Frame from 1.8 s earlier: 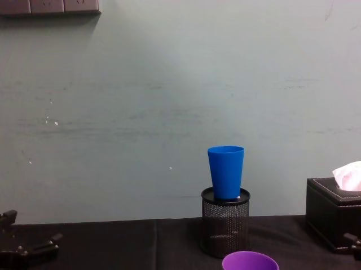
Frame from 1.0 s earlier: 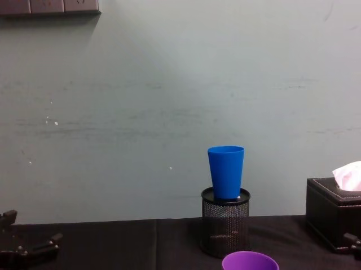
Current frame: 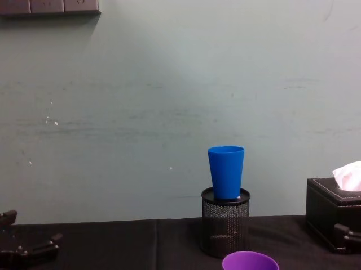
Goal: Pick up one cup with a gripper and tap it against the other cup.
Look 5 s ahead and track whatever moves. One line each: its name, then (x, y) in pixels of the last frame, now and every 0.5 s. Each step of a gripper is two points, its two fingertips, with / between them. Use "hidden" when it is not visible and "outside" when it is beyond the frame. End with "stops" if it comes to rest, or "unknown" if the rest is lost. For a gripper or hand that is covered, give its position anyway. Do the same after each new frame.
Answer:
purple plastic cup: (250, 264) (250, 264) (250, 264) (250, 264) (250, 264) (250, 264) (250, 264) (251, 262) (252, 249) (249, 213) (250, 192)
right gripper: (336, 230)/(360, 217) (316, 269)/(333, 257) (276, 269)/(298, 261) (247, 269)/(272, 263) (237, 269)/(263, 262) (234, 269)/(259, 262) (235, 269)/(257, 264) (235, 269)/(257, 260) (235, 244)/(260, 224) (231, 199)/(257, 182) (232, 177)/(257, 162)

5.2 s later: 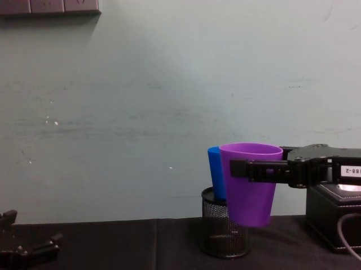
purple plastic cup: (250, 183) (250, 183) (250, 184) (250, 184) (250, 184) (250, 184) (250, 184) (248, 185) (245, 186) (241, 179) (237, 173)
right gripper: (232, 168)/(258, 155) (232, 168)/(258, 155) (232, 169)/(258, 155) (232, 169)/(258, 155) (232, 169)/(258, 155) (232, 169)/(258, 155) (232, 169)/(258, 155) (230, 171)/(256, 157) (226, 172)/(254, 158) (222, 167)/(251, 155) (217, 161)/(247, 152)

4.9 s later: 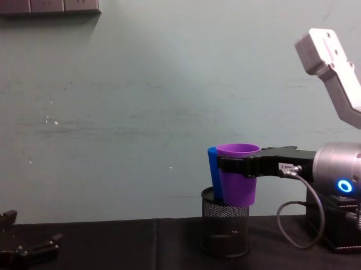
purple plastic cup: (238, 174) (233, 169) (229, 165) stops
right gripper: (218, 162)/(248, 153) (214, 158)/(244, 150) (210, 153)/(239, 146) stops

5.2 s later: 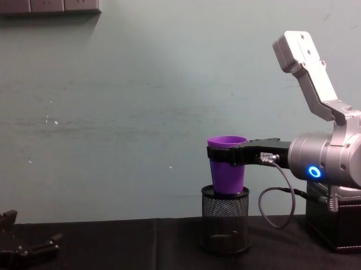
purple plastic cup: (227, 164) (227, 164) (227, 164) (228, 165) (235, 173) (258, 208) (268, 248) (268, 260) (261, 260) (255, 261) (255, 262)
right gripper: (208, 152)/(237, 145) (208, 152)/(237, 145) (208, 152)/(237, 145) (208, 152)/(238, 145) (214, 161)/(247, 152) (234, 197)/(271, 182) (244, 245)/(282, 227) (243, 265)/(281, 246) (237, 267)/(274, 250) (231, 269)/(269, 253) (228, 269)/(273, 252)

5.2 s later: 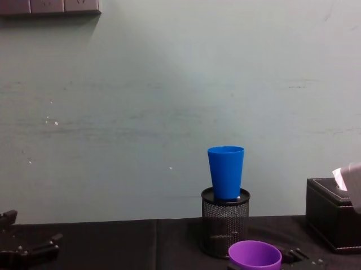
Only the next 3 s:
right gripper: (227, 269)/(275, 251) (218, 242)/(270, 225) (271, 183)/(324, 176) (307, 220)/(360, 214) stops

